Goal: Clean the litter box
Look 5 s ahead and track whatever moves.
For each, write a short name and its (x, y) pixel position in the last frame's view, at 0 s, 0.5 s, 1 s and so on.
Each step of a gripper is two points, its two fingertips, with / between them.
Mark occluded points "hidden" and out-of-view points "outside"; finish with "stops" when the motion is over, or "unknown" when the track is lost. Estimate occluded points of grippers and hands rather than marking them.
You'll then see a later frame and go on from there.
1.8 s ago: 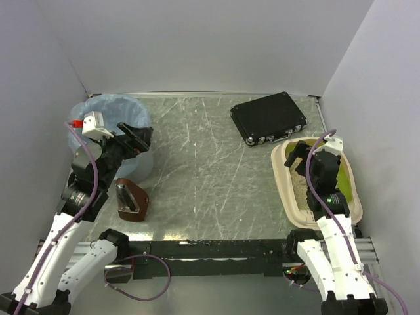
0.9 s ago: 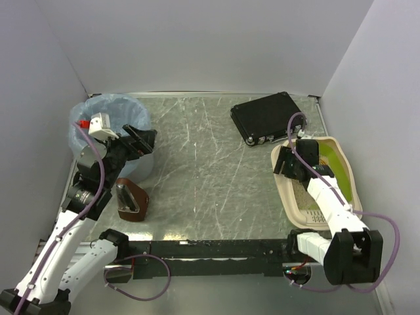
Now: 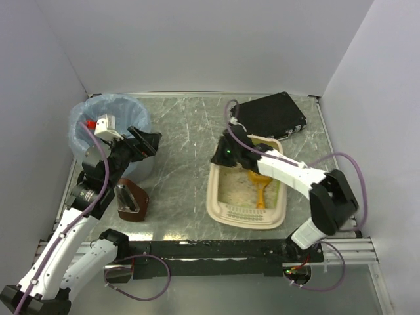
beige and green litter box: (247, 182) (233, 180) (224, 179) stops
orange slotted scoop: (261, 182) (248, 182) (240, 181) (240, 182) (240, 180) (238, 178) (235, 177) (232, 176) (232, 179) (233, 184) (233, 190)
robot's left gripper: (141, 138)/(160, 133) (143, 137)/(162, 133) (164, 127)/(181, 126) (167, 128)/(184, 128) (169, 129)/(186, 130) (173, 132)/(189, 135) (183, 137)/(196, 151) (194, 143)/(199, 167) (219, 144)/(214, 169) (228, 144)/(222, 169) (231, 161)/(225, 175)
robot's right gripper: (211, 161)/(216, 162) (193, 153)/(214, 155) (225, 184)/(247, 185) (234, 184)/(248, 187) (240, 188)/(246, 189) (238, 184)/(243, 185) (234, 174)/(238, 175) (231, 182)/(234, 183) (230, 190)/(232, 192) (231, 193)/(232, 194) (232, 198)/(233, 200)

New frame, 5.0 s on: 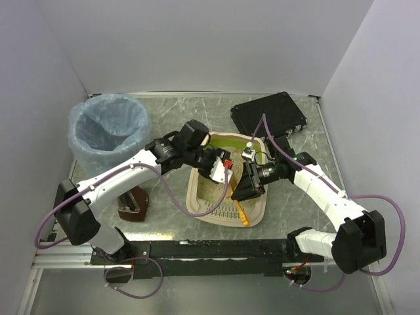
orange slotted scoop: (233, 190) (239, 187) (241, 182) (240, 178) (240, 178) (242, 176) (247, 174) (254, 175) (252, 176) (245, 174) (236, 170)
robot's left gripper: (231, 162)/(225, 175) (227, 167)/(227, 168) (226, 157)/(226, 157) (227, 164)/(227, 164) (227, 164)/(226, 165) (228, 161)/(227, 166) (218, 133)/(229, 154) (197, 134)/(218, 140) (192, 150)/(213, 154) (195, 159)/(204, 160) (198, 160)/(200, 160)
robot's right gripper: (232, 198)/(233, 200) (233, 188)/(246, 189) (252, 182)/(269, 177) (248, 184)/(261, 178) (249, 188)/(259, 184) (254, 187)/(257, 186) (262, 184)/(265, 184) (262, 179)/(266, 180) (258, 179)/(261, 180) (250, 177)/(253, 179) (243, 174)/(246, 176)

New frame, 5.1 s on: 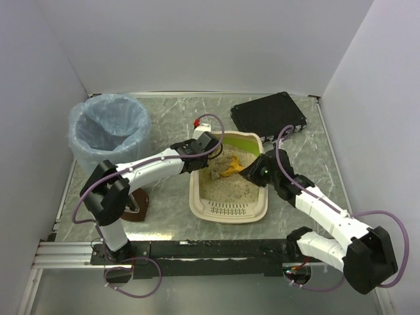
beige and green litter box: (228, 177) (224, 176) (221, 177) (213, 175) (211, 175) (208, 176) (207, 177) (207, 179) stops
orange slotted scoop: (235, 169) (223, 165) stops
grey litter clumps: (216, 174) (208, 166) (207, 160) (207, 155) (207, 156) (205, 155) (203, 153) (203, 156) (204, 160) stops
robot's left gripper: (197, 160)/(199, 160) (189, 161)/(192, 161) (182, 163)/(184, 163) (174, 165)/(176, 164) (170, 167)/(172, 166) (169, 167)/(172, 167) (170, 167)/(172, 167) (171, 168)/(173, 168) (171, 169)/(174, 169) (171, 169)/(174, 169) (172, 169)/(177, 169)
robot's right gripper: (241, 173)/(243, 175) (229, 170)/(231, 171) (226, 170)/(228, 172) (228, 171)/(230, 172) (231, 168)/(233, 169) (236, 173)/(236, 175) (239, 171)/(238, 172) (238, 175)/(237, 176) (241, 172)/(242, 173) (241, 176)/(241, 176) (242, 173)/(243, 173)

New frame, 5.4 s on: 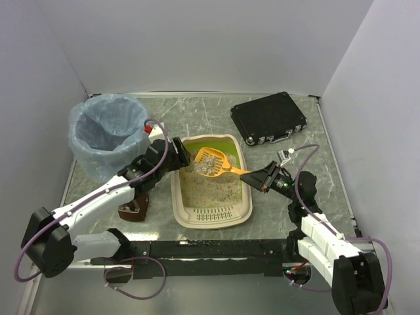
orange slotted scoop: (221, 165) (223, 169) (225, 164) (224, 163) (223, 165) (221, 167) (219, 168) (217, 171) (214, 172) (212, 163) (194, 138)
grey litter clumps: (205, 165) (208, 167) (210, 161) (210, 160) (210, 163) (208, 165) (206, 166) (203, 170) (201, 171) (199, 162) (179, 137)
robot's left gripper: (175, 158)/(190, 154) (174, 152)/(193, 147) (175, 153)/(194, 149) (176, 155)/(194, 151) (175, 156)/(193, 153) (176, 166)/(194, 162) (176, 166)/(193, 162) (176, 165)/(192, 162) (173, 166)/(190, 162) (166, 164)/(183, 162) (160, 171)/(177, 169)
robot's right gripper: (241, 175)/(241, 176) (244, 180)/(244, 182) (246, 175)/(246, 177) (246, 171)/(246, 174) (245, 173)/(245, 175) (244, 177)/(244, 178) (240, 179)/(240, 180) (239, 183)/(239, 185) (237, 178)/(237, 179) (236, 170)/(236, 171) (225, 143)/(225, 145)

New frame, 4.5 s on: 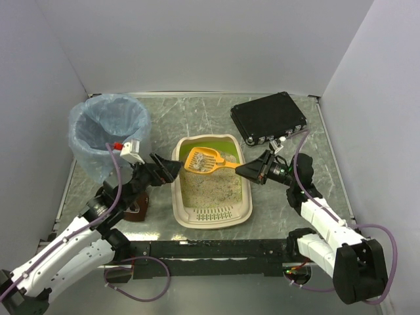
orange slotted scoop: (212, 162) (192, 135) (169, 124) (144, 120) (122, 119) (132, 103) (165, 89) (228, 128) (236, 152) (229, 161) (221, 162)
grey litter clumps: (198, 161) (177, 134) (154, 125) (130, 124) (108, 129) hidden hidden hidden hidden hidden hidden
robot's left gripper: (166, 164)/(182, 162) (160, 172)/(177, 170) (164, 175)/(181, 173) (165, 176)/(181, 174) (167, 176)/(183, 174) (167, 176)/(182, 174) (168, 178)/(184, 174) (175, 167)/(189, 164) (177, 166)/(186, 164) (178, 166)/(185, 165) (180, 165)/(182, 165)
robot's right gripper: (235, 168)/(236, 170) (223, 142)/(223, 144) (190, 114)/(191, 117) (149, 114)/(151, 115) (140, 122)/(142, 119) (133, 121)/(135, 117) (188, 84)/(190, 83) (243, 140)/(246, 140) (242, 163)/(245, 164) (234, 167)/(238, 168) (229, 167)/(232, 168)

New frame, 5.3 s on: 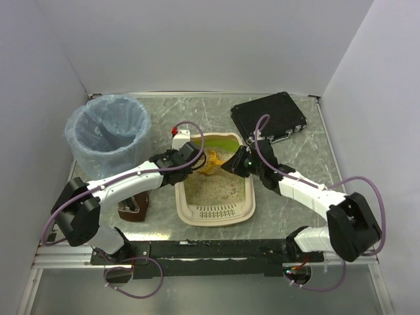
beige and green litter box: (215, 179) (214, 176) (216, 176) (222, 179) (229, 183) (223, 182) (220, 181) (213, 181) (209, 181) stops
orange slotted scoop: (217, 163) (210, 162) (211, 162) (218, 161) (223, 160) (220, 161) (219, 161) (225, 162) (226, 162) (222, 165) (221, 169)
grey litter clumps: hidden hidden hidden hidden (211, 155) (206, 156) (206, 158) (211, 160) (210, 159) (210, 163) (211, 165)
robot's left gripper: (180, 165)/(182, 165) (179, 162)/(181, 162) (181, 156)/(184, 156) (186, 162)/(188, 162) (193, 167)/(195, 167) (187, 165)/(190, 165) (185, 166)/(187, 166) (173, 166)/(175, 166) stops
robot's right gripper: (222, 167)/(225, 168) (211, 173)/(213, 174) (213, 172)/(215, 173) (226, 171)/(228, 173) (236, 173)/(237, 174) (230, 172)/(231, 173) (229, 172)/(231, 174) (240, 175)/(242, 176) (243, 175)/(243, 176) (242, 177)/(241, 180) (241, 180)/(240, 182)

